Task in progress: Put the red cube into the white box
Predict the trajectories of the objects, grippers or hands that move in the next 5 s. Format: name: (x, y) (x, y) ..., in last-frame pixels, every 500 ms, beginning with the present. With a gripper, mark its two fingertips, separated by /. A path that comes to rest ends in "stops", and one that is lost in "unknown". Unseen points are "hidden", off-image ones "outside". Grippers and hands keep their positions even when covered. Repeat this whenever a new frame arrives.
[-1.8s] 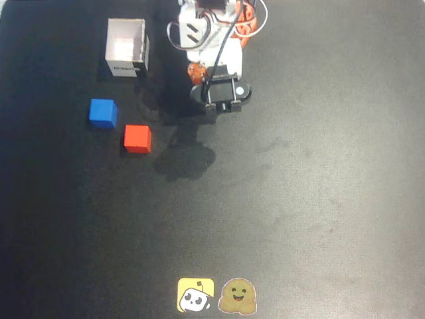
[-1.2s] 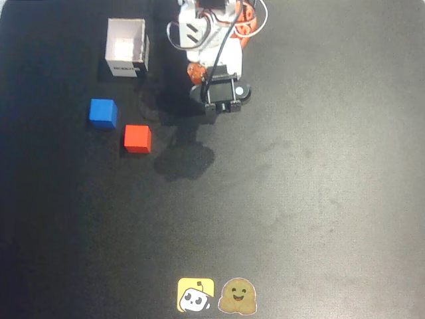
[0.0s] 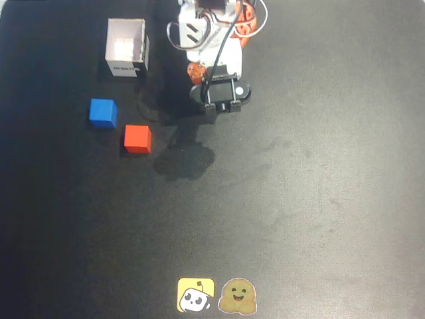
red cube: (137, 139) (137, 139) (137, 139) (137, 139) (137, 139) (137, 139) (137, 139) (137, 139) (137, 139) (139, 138) (137, 128)
gripper: (216, 110)/(216, 110) (216, 110)/(216, 110) (207, 115)/(207, 115) (176, 132)/(171, 132) (144, 144)/(135, 144) (144, 149)/(123, 148) (148, 150)/(124, 150) (153, 142)/(129, 142) (151, 142)/(126, 141) (148, 143)/(132, 142) (148, 133)/(134, 133)

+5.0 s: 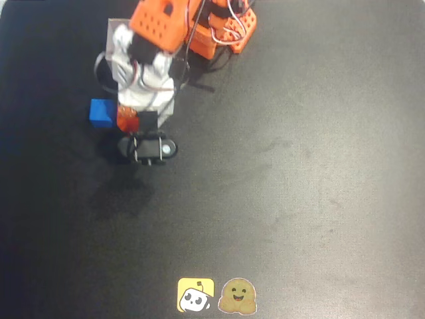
red cube: (137, 128) (119, 106) (115, 60) (124, 35) (121, 34) (120, 34) (124, 45) (127, 53) stops
gripper: (148, 133)/(134, 133) (131, 118)/(116, 116) (120, 76)/(106, 71) (134, 51)/(121, 45) (133, 38)/(120, 30) (130, 40)/(118, 31) (130, 40)/(113, 28) (120, 47)/(120, 47) (143, 106)/(143, 106) (213, 127)/(213, 127) (217, 110)/(217, 110)

